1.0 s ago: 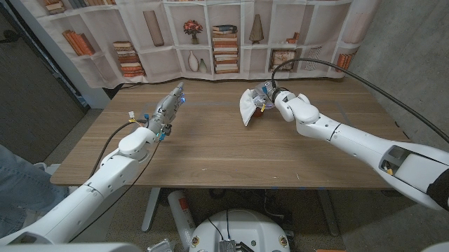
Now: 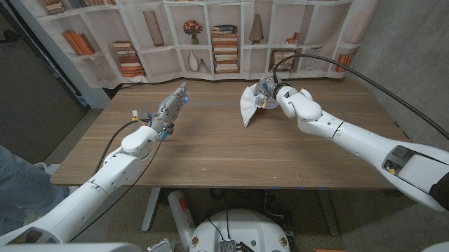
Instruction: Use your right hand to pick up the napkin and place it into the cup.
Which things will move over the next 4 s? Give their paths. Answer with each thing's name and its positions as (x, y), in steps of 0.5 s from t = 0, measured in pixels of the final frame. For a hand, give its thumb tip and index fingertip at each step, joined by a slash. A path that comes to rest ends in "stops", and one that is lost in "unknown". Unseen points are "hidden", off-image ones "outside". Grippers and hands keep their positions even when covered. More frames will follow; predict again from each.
right robot hand: (259, 102)/(255, 97) (259, 100)/(255, 94) (259, 98)/(256, 91) (259, 96)/(256, 87) (259, 92)/(257, 84) (260, 88)/(257, 80) (259, 84)/(256, 75) (257, 81)/(254, 72) (256, 78)/(253, 71)

